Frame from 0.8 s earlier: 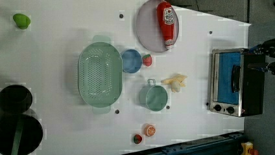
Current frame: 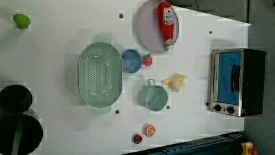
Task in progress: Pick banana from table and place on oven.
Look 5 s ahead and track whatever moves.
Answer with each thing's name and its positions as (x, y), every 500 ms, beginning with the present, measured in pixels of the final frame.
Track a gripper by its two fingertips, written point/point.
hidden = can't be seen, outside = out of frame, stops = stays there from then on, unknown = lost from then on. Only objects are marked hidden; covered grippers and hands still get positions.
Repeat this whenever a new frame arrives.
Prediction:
peeled toy banana: (175, 82) (175, 82) (175, 82) (175, 82) (175, 83) (178, 83) (183, 83) (220, 78) (270, 73) (267, 80) (268, 89)
black two-finger gripper: outside outside (192, 74)/(202, 88) (179, 77)/(189, 90) (170, 81)/(180, 93) (172, 81)/(180, 91) (177, 82)/(184, 89) outside outside (264, 78)/(272, 86) (264, 88)/(272, 95)

